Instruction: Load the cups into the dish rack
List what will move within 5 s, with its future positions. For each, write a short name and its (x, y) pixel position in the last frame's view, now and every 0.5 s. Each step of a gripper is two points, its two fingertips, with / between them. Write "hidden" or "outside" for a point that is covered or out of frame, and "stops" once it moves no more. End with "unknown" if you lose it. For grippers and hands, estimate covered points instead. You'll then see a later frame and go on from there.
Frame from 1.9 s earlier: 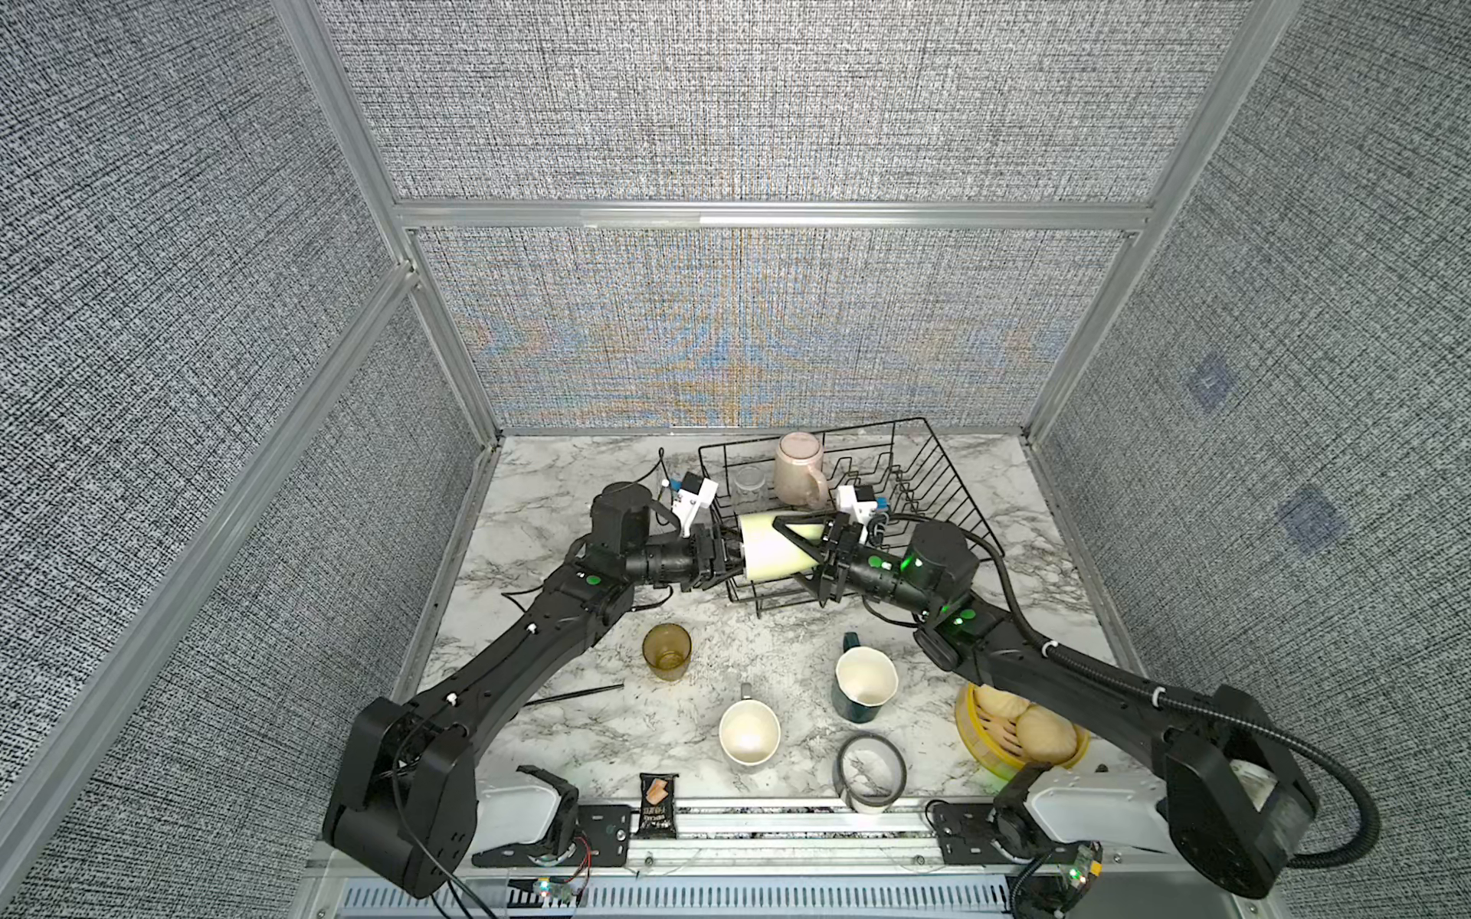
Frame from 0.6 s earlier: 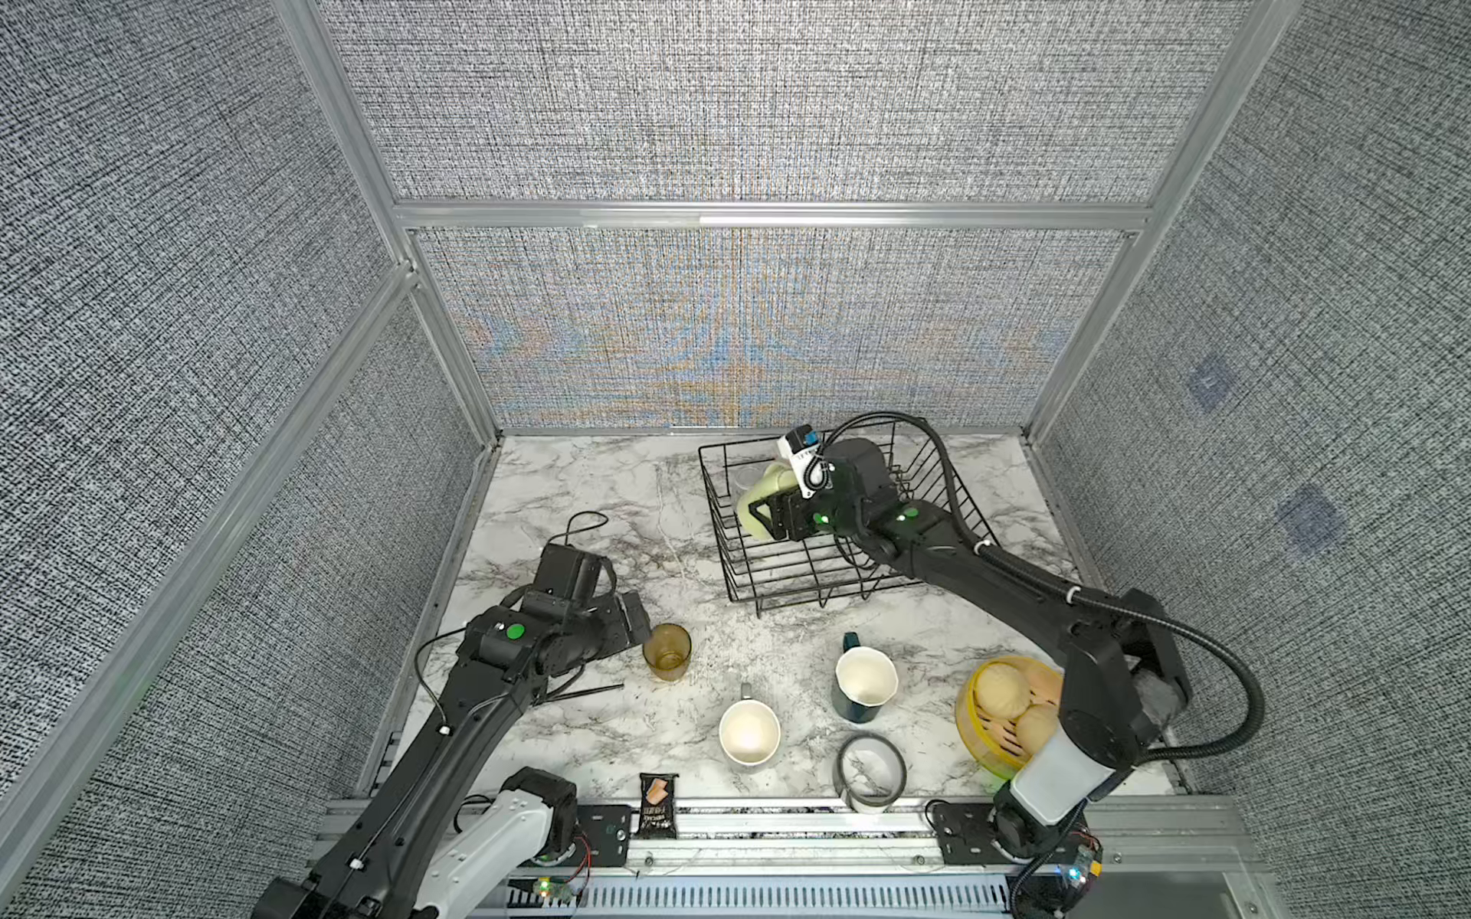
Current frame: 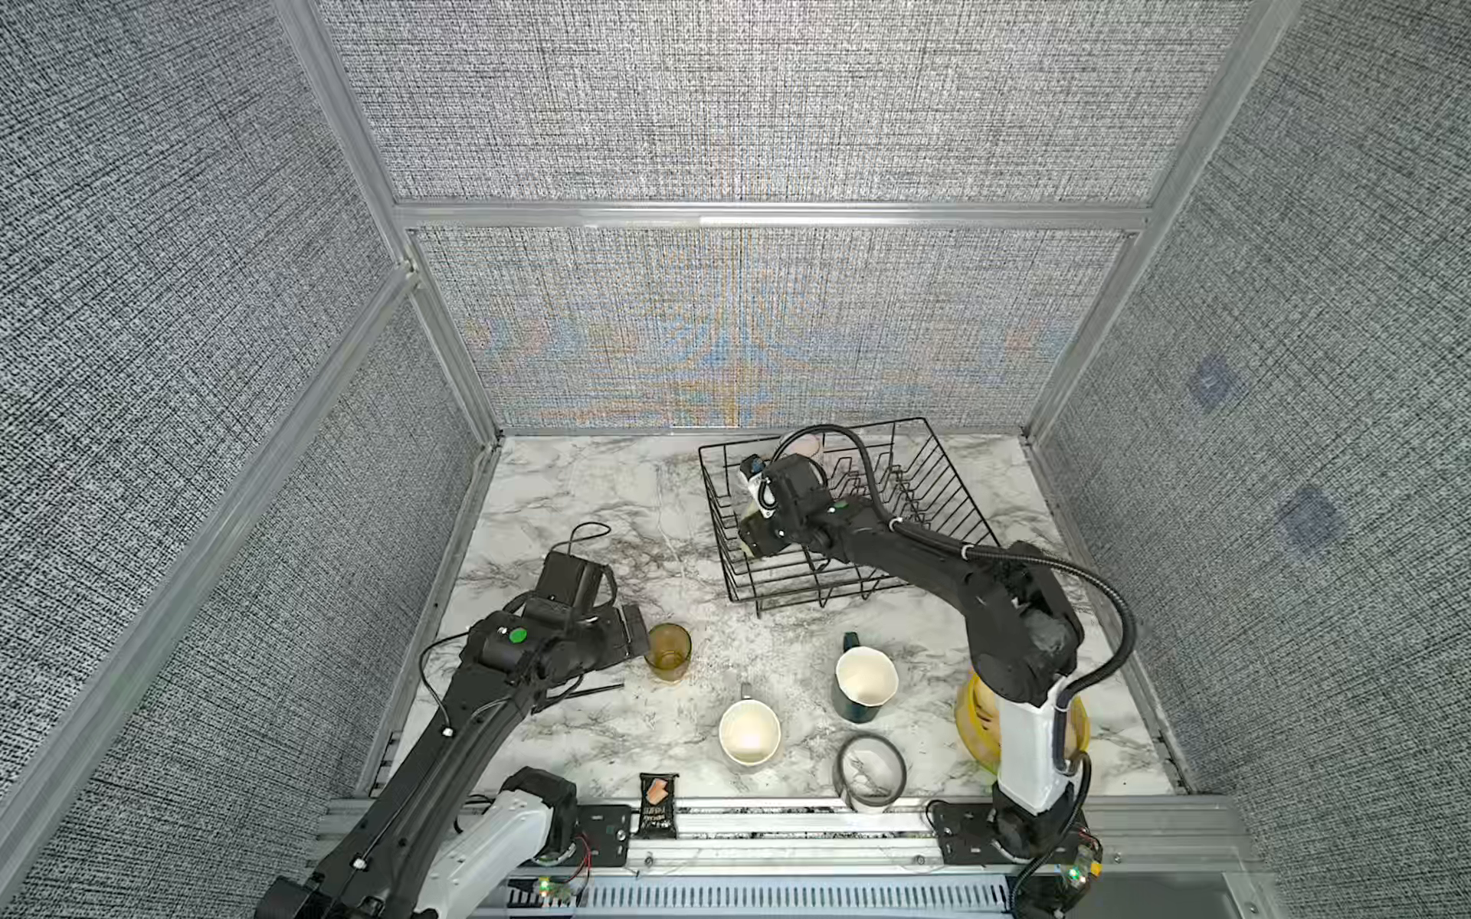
amber glass cup: (667, 650) (667, 650) (667, 650) (667, 650) (669, 648) (674, 646) (682, 634) (706, 604) (730, 579) (741, 576) (750, 573)
robot's left gripper: (583, 656)/(645, 633) (588, 656)/(649, 633) (598, 656)/(657, 634) (618, 672)/(661, 652) (630, 667)/(661, 653) (651, 667)/(656, 665) (663, 643)/(667, 642) (692, 611)/(695, 610) (723, 581)/(725, 580) (743, 580)/(744, 579) (751, 578)/(752, 576)
robot's right gripper: (744, 530)/(778, 509) (739, 533)/(774, 514) (737, 516)/(786, 494) (786, 520)/(842, 501) (839, 549)/(899, 536) (873, 567)/(934, 560) (862, 579)/(918, 573) (817, 586)/(853, 589) (780, 581)/(796, 600) (758, 564)/(754, 587) (751, 565)/(748, 585)

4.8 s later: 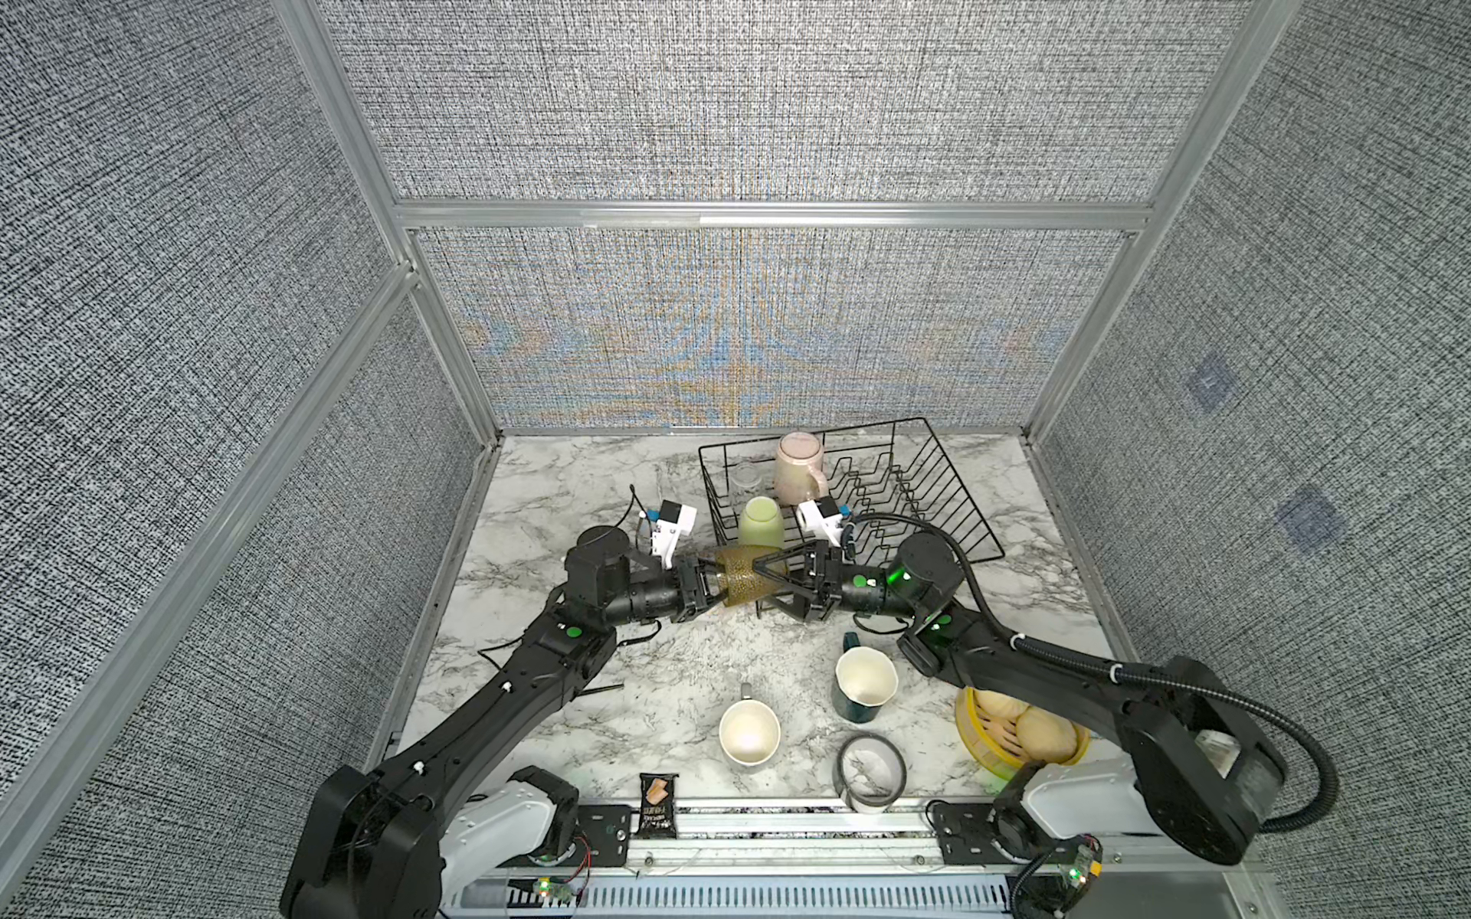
amber glass cup: (747, 574) (754, 572) (756, 574) (784, 553) (803, 537) (816, 524) stops
robot's left gripper: (748, 578)/(749, 577) (752, 576)/(754, 575) (753, 582)/(757, 579) (737, 595)/(754, 587) (707, 619)/(739, 609) (672, 637)/(721, 625) (667, 643)/(718, 631) (669, 643)/(719, 632) (672, 640)/(722, 630) (678, 644)/(725, 638) (700, 664)/(747, 667)
robot's right gripper: (754, 565)/(749, 585) (751, 568)/(749, 584) (756, 570)/(754, 584) (779, 557)/(785, 567) (807, 528)/(829, 533) (815, 523)/(845, 520) (810, 528)/(841, 521) (809, 535)/(839, 525) (809, 530)/(851, 517) (838, 540)/(889, 530) (903, 578)/(966, 575)

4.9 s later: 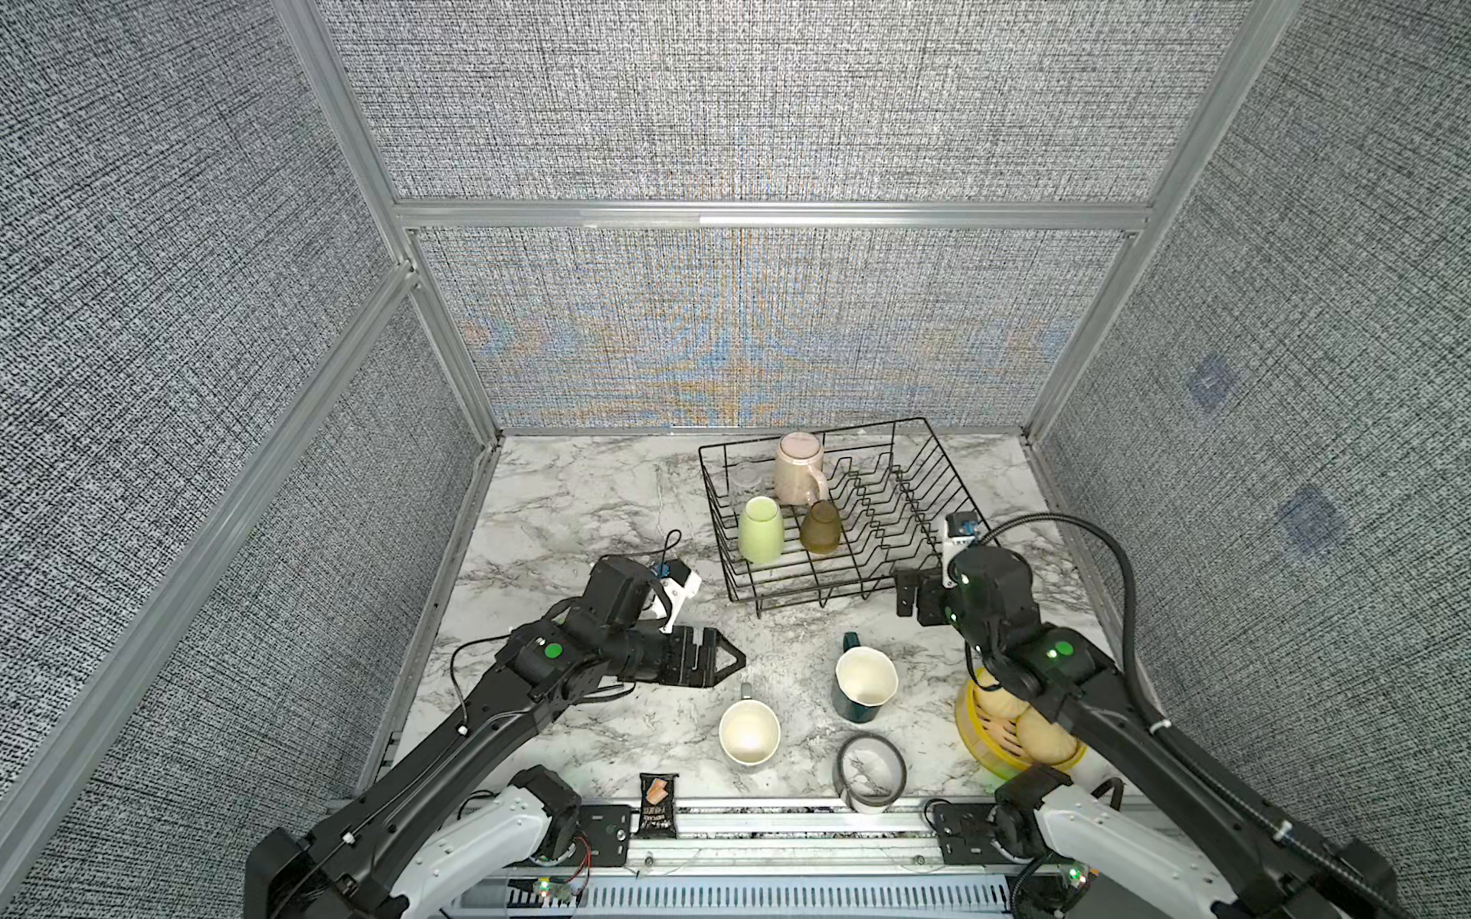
grey mug with cream interior: (749, 731) (749, 731) (749, 731) (745, 733) (757, 729) (788, 684) (807, 623) (807, 588) stops
robot's left gripper: (697, 660)/(743, 662) (711, 705)/(759, 716) (708, 730)/(748, 741) (718, 732)/(736, 737) (733, 731)/(738, 733) (770, 686)/(775, 688) (784, 615)/(787, 615) (796, 584)/(798, 584) (801, 586)/(803, 585) (797, 587)/(803, 586) (773, 597)/(784, 598)
robot's right gripper: (896, 571)/(958, 567) (928, 605)/(992, 607) (936, 600)/(1001, 604) (938, 598)/(1003, 604) (939, 598)/(1003, 604) (907, 585)/(961, 593) (856, 578)/(878, 580) (832, 583)/(831, 590) (806, 583)/(801, 591) (794, 581)/(792, 590) (804, 574)/(809, 579)

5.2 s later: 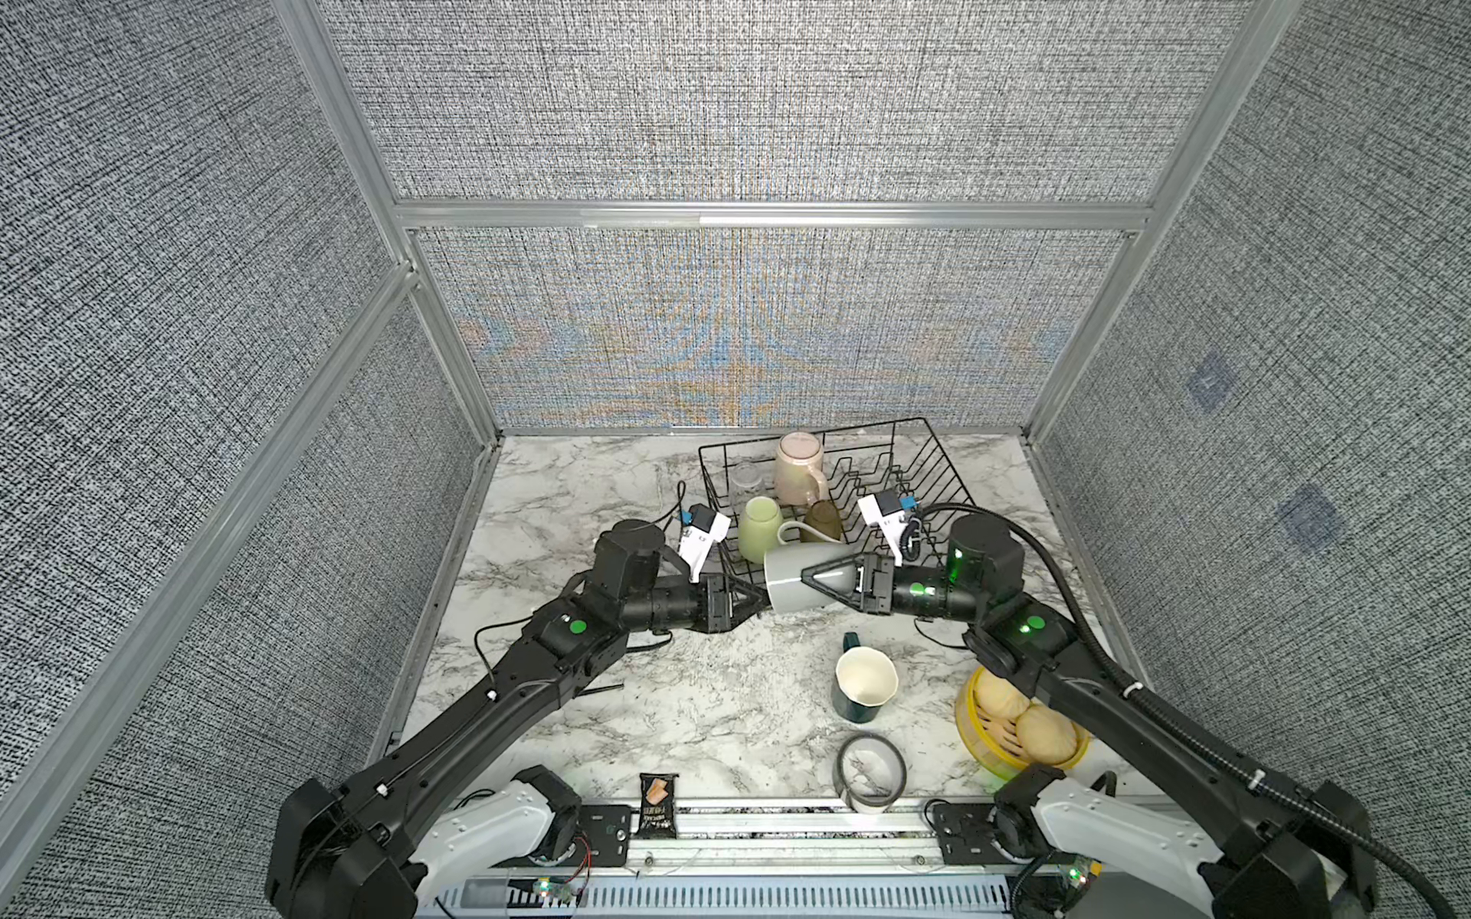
grey mug with cream interior: (807, 574) (807, 558) (798, 553) (787, 550) (782, 556) (779, 563) (779, 571) (779, 577) stops
robot's left gripper: (758, 597)/(771, 598) (733, 602)/(748, 602) (720, 603)/(735, 604) (647, 614)/(704, 608) (627, 622)/(686, 613) (622, 628)/(681, 617) (621, 630)/(680, 618) (622, 633)/(680, 620) (623, 634)/(681, 622) (639, 634)/(694, 623) (655, 640)/(706, 631)
robot's right gripper: (803, 575)/(813, 579) (800, 564)/(827, 560) (789, 546)/(822, 535) (774, 560)/(806, 541) (772, 573)/(800, 546) (769, 586)/(790, 552) (766, 584)/(786, 548) (771, 594)/(789, 555) (779, 603)/(798, 559) (791, 601)/(819, 555) (856, 651)/(899, 615)

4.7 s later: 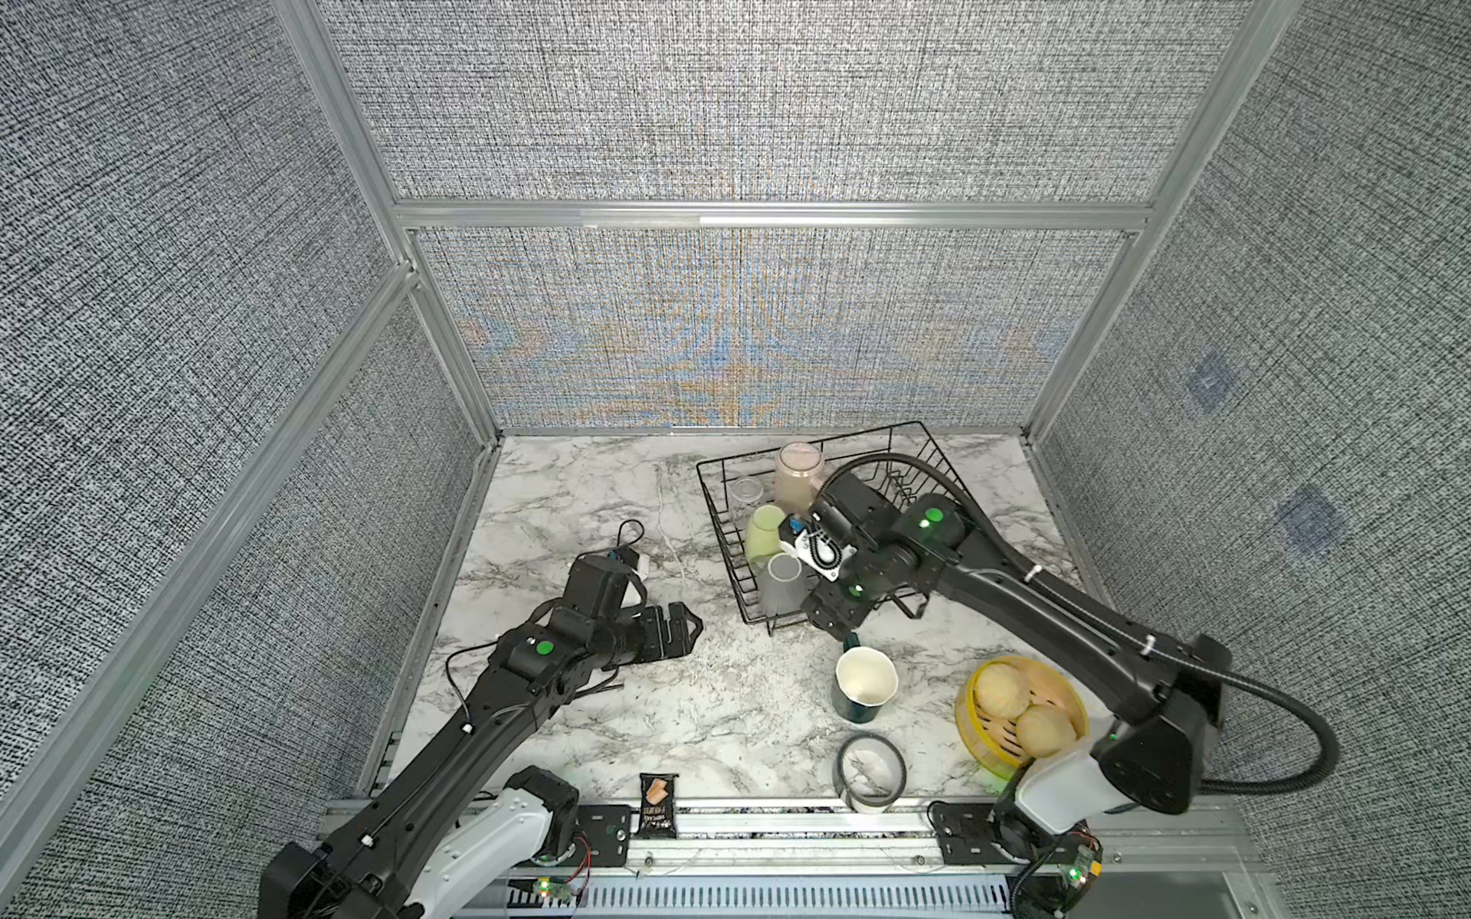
teal mug with cream interior: (864, 680) (864, 680) (864, 680) (864, 680) (855, 686) (826, 689) (780, 695) (737, 688) (712, 681) (699, 681) (690, 685)
robot's left gripper: (647, 636)/(700, 626) (658, 641)/(709, 633) (665, 637)/(715, 627) (665, 641)/(715, 630) (671, 639)/(718, 627) (686, 634)/(728, 623) (699, 643)/(735, 629) (684, 661)/(717, 640) (678, 662)/(696, 643) (676, 666)/(687, 653) (672, 665)/(678, 657)
robot's right gripper: (815, 620)/(849, 576) (872, 663)/(922, 632) (869, 694)/(915, 676) (870, 690)/(892, 683) (875, 683)/(879, 681) (850, 677)/(852, 676) (796, 679)/(798, 677) (750, 660)/(752, 658) (724, 657)/(727, 654) (711, 663)/(713, 661) (695, 669)/(708, 656)

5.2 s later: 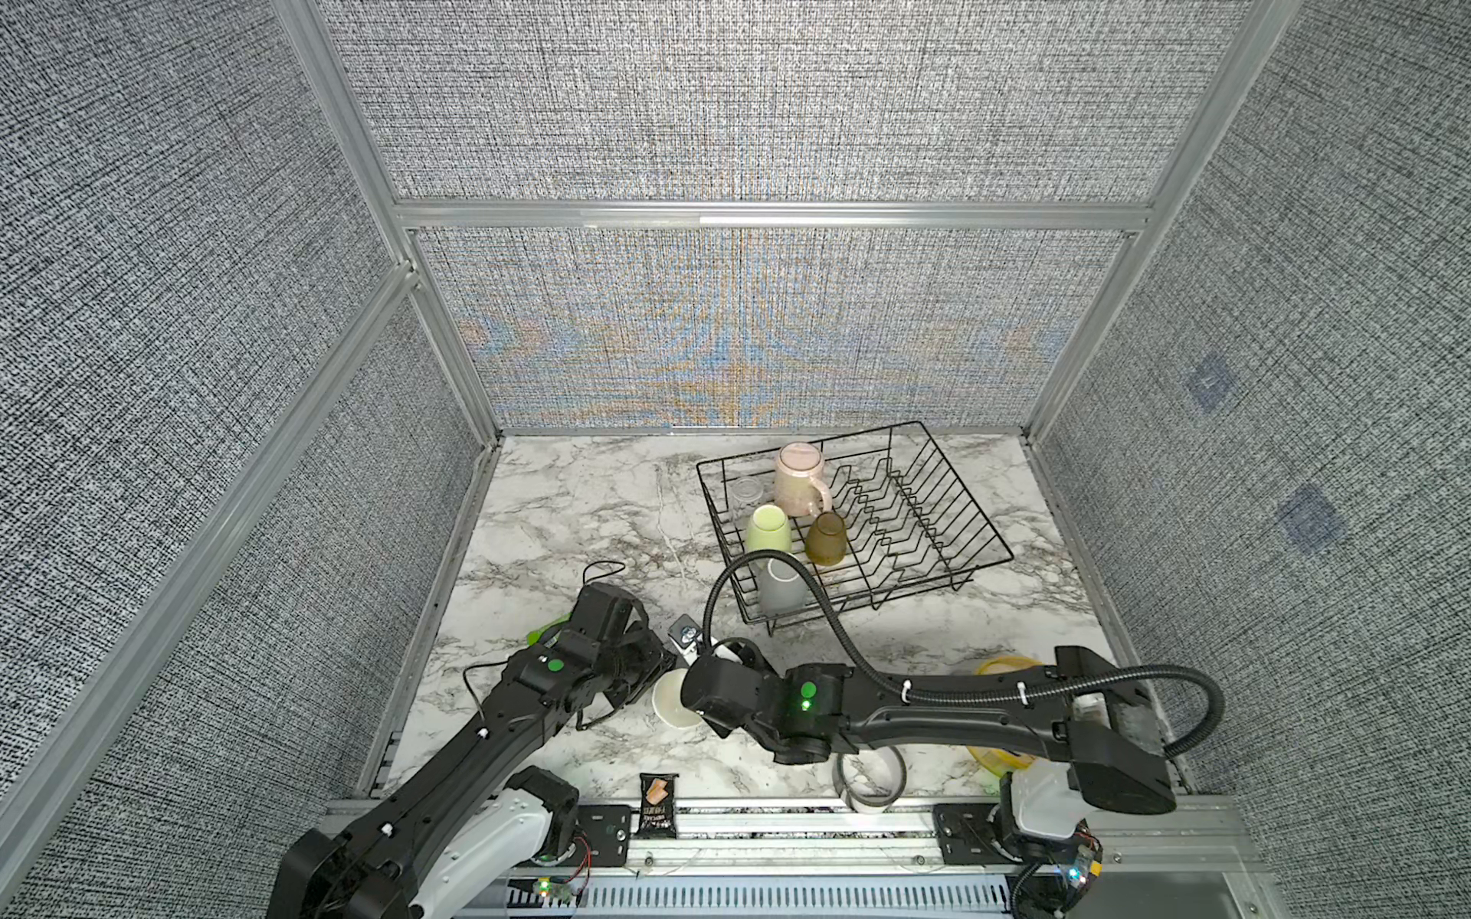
teal mug with cream interior: (685, 687) (671, 657) (710, 632) (737, 616) (753, 597) (758, 589) (761, 610) (758, 616) (759, 617) (761, 609) (791, 590)
robot's left gripper: (666, 664)/(672, 657) (651, 628)/(658, 623) (693, 598)/(700, 595) (725, 580)/(729, 578) (737, 563)/(739, 561) (740, 556)/(742, 553) (744, 573)/(746, 570) (746, 577)/(748, 574) (744, 578)/(746, 576) (731, 581)/(743, 571) (720, 590)/(742, 575)
robot's right gripper: (696, 676)/(717, 654) (718, 677)/(749, 646) (761, 641)/(796, 623) (745, 617)/(755, 619) (746, 595)/(734, 597) (754, 588)/(738, 589) (773, 572)/(757, 575) (763, 597)/(745, 599) (759, 598)/(744, 602) (757, 585)/(749, 595) (796, 550)/(794, 565)

